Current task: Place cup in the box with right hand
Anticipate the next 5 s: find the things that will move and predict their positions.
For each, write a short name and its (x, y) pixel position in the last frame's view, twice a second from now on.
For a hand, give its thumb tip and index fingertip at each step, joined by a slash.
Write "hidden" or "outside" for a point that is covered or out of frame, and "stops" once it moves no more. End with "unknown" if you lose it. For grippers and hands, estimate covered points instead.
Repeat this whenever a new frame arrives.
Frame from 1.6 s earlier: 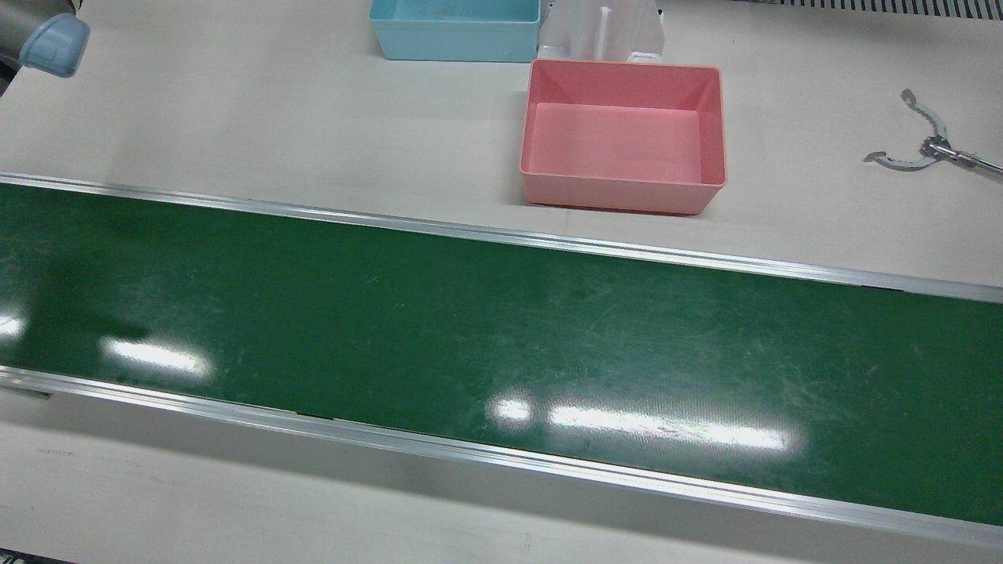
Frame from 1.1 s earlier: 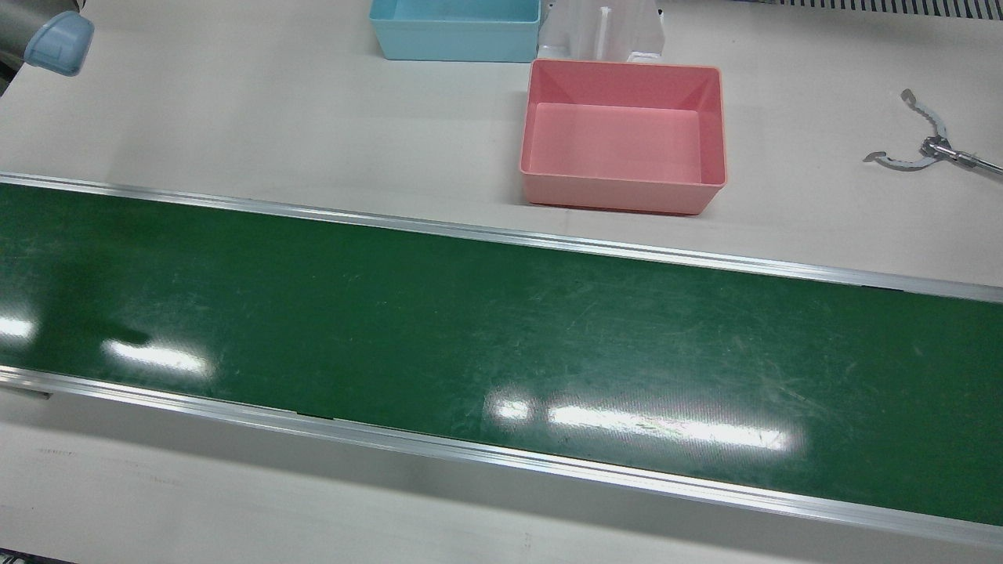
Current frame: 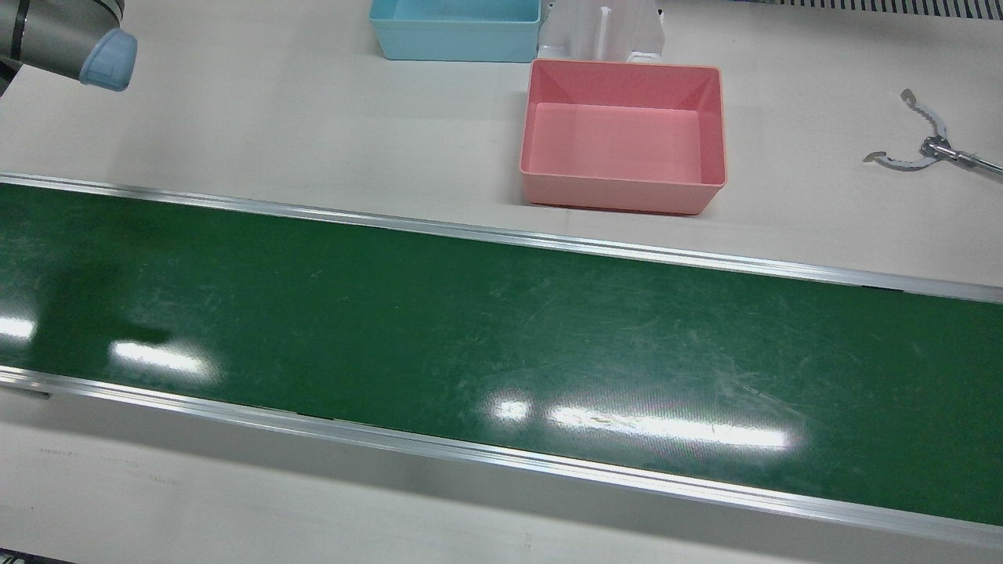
five-fingered robot hand: outside outside (143, 255)/(31, 384) (140, 251)/(29, 379) (135, 244)/(23, 371) (128, 247)/(17, 370) (120, 246)/(8, 365) (112, 244)/(0, 360) (106, 238)/(0, 356) (99, 240)/(0, 356) (92, 241)/(0, 355)

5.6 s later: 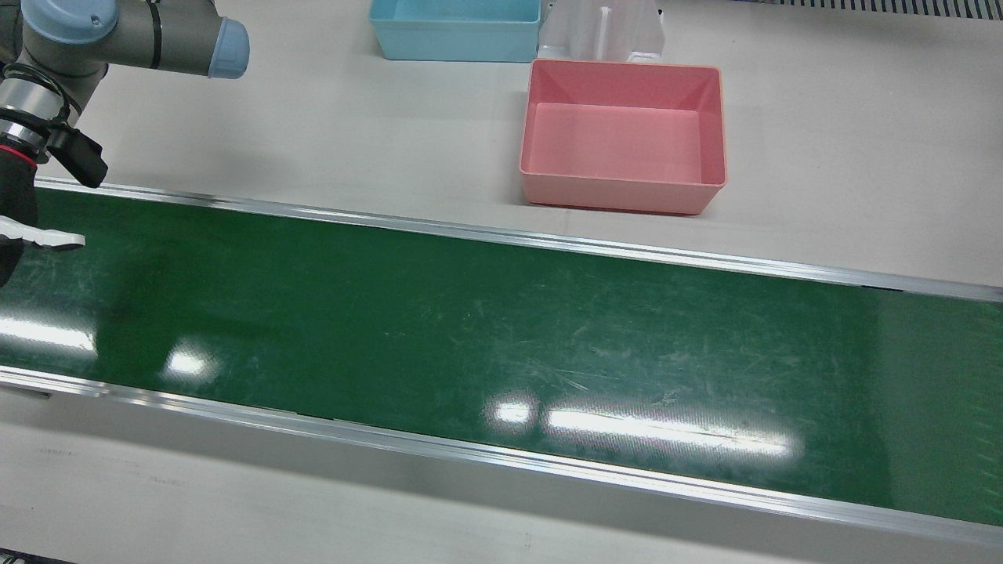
light blue plastic cup: hidden hidden hidden hidden (1000, 393) (996, 387) (992, 381) (983, 376) (967, 371) (950, 367) (929, 363)
five-fingered robot hand: (85, 240)/(0, 354) (78, 238)/(0, 352) (89, 231)/(0, 347) (100, 224)/(0, 341) (102, 215)/(0, 332) (83, 201)/(0, 316) (63, 187)/(0, 301) (57, 180)/(0, 293) (77, 188)/(0, 301) (97, 197)/(0, 310) (105, 201)/(0, 314)

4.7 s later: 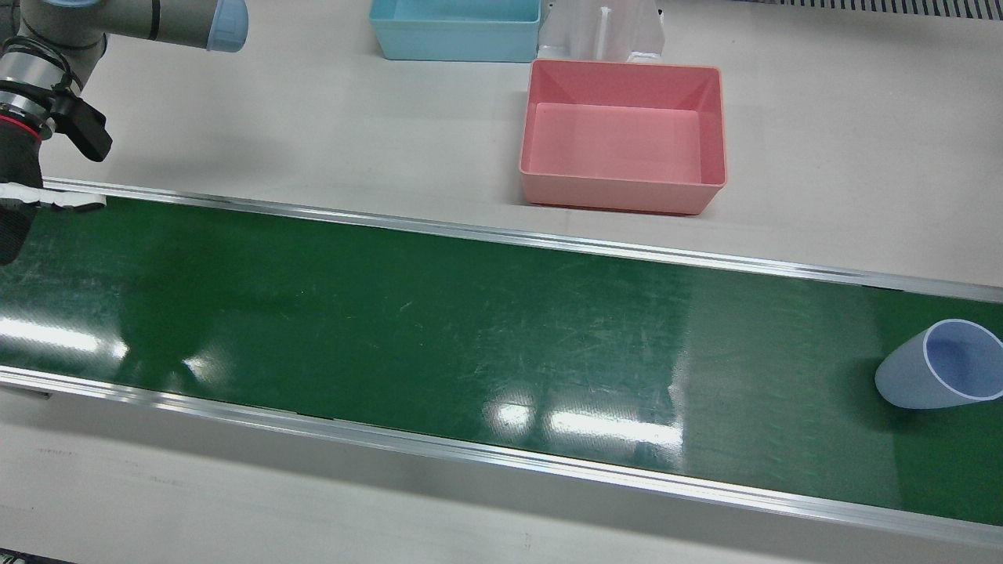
light blue plastic cup: (943, 365) (920, 361) (896, 357) (873, 353) (849, 350) (826, 347) (803, 344) (779, 340) (756, 337) (735, 334) (713, 331)
five-fingered robot hand: (105, 201)/(0, 313) (104, 202)/(0, 314) (104, 203)/(0, 316) (106, 205)/(2, 318) (117, 209)/(9, 324) (128, 213)/(17, 330) (137, 216)/(23, 334) (142, 216)/(28, 334) (148, 216)/(33, 334) (152, 213)/(36, 335) (154, 218)/(41, 335)

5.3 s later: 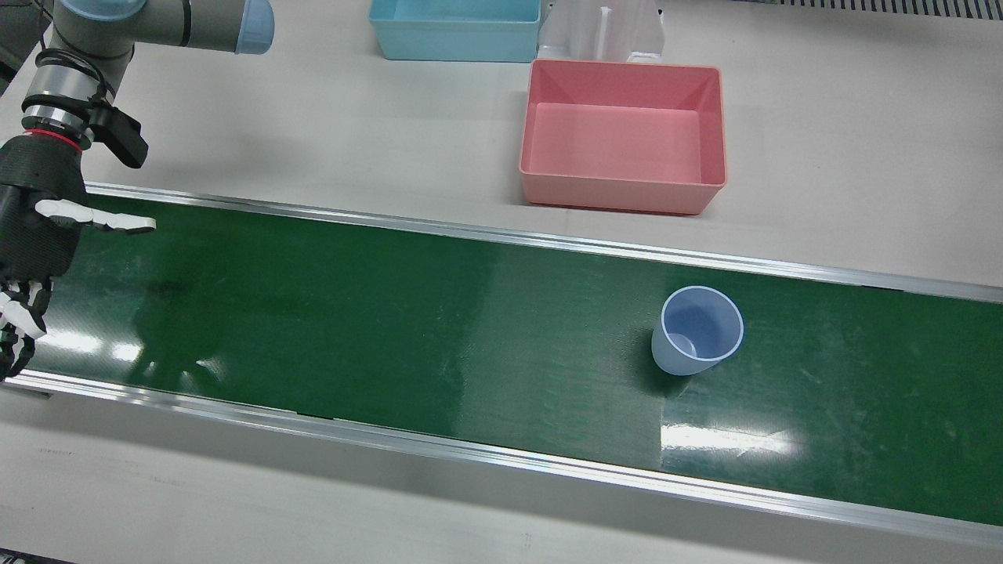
light blue plastic cup: (697, 329) (675, 326) (653, 323) (631, 320) (610, 318) (588, 315) (565, 311) (541, 308) (520, 305) (499, 303) (478, 301)
five-fingered robot hand: (155, 224)/(44, 335) (163, 224)/(55, 338) (172, 224)/(65, 342) (178, 224)/(73, 343) (182, 223)/(77, 342) (188, 223)/(86, 342) (197, 224)/(99, 342) (205, 225)/(112, 343) (213, 223)/(124, 342) (220, 221)/(136, 340) (228, 218)/(147, 339)

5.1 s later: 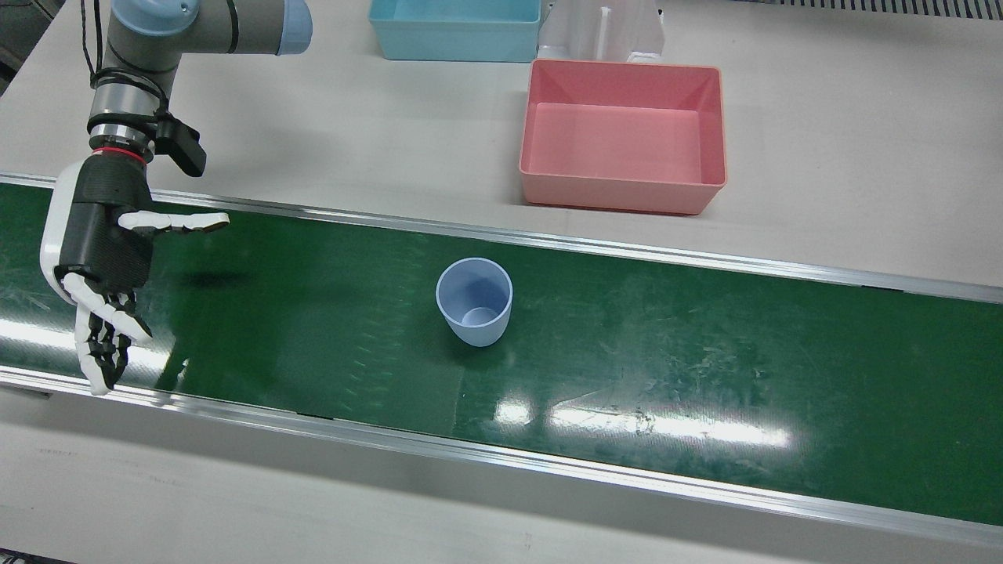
light blue plastic cup: (475, 301) (453, 298) (432, 294) (411, 292) (392, 289) (372, 287) (353, 284) (333, 282) (313, 279) (295, 277) (281, 276)
five-fingered robot hand: (229, 218)/(149, 338) (240, 217)/(165, 342) (252, 215)/(181, 345) (258, 215)/(191, 345) (260, 216)/(197, 343) (262, 216)/(203, 342) (276, 220)/(217, 343) (294, 220)/(236, 343) (315, 220)/(260, 343) (329, 224)/(276, 341) (331, 232)/(282, 338)

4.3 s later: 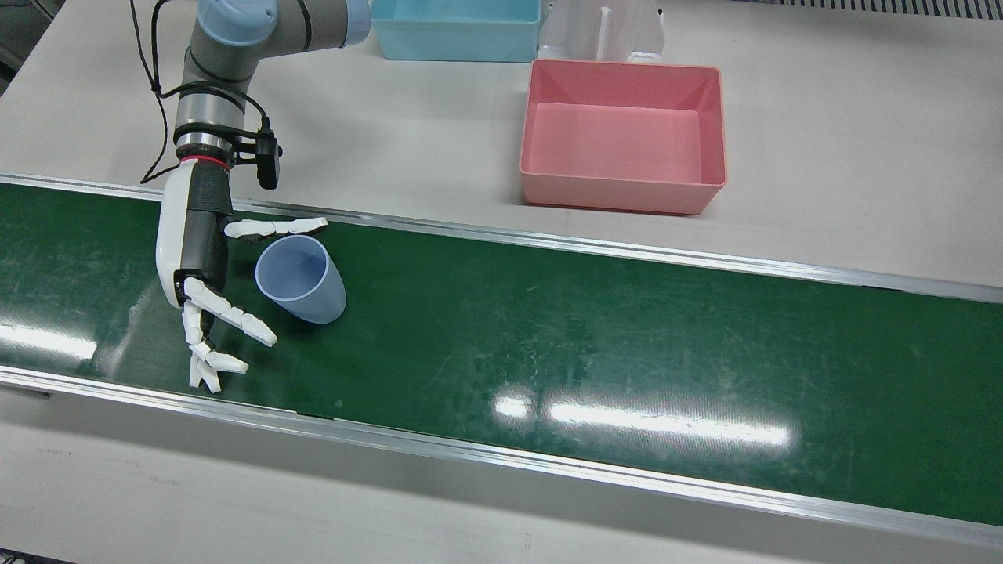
light blue plastic cup: (299, 277) (285, 276) (272, 275) (262, 264) (264, 227) (270, 191) (376, 152) (458, 122) (518, 100) (541, 99) (564, 98)
five-fingered robot hand: (328, 221)/(274, 342) (330, 229)/(280, 339) (333, 237)/(286, 337) (333, 239)/(291, 323) (325, 224)/(295, 277) (321, 207)/(305, 231) (401, 141)/(424, 177) (471, 100)/(510, 137) (530, 78)/(568, 109) (553, 76)/(588, 107) (575, 74)/(609, 105)

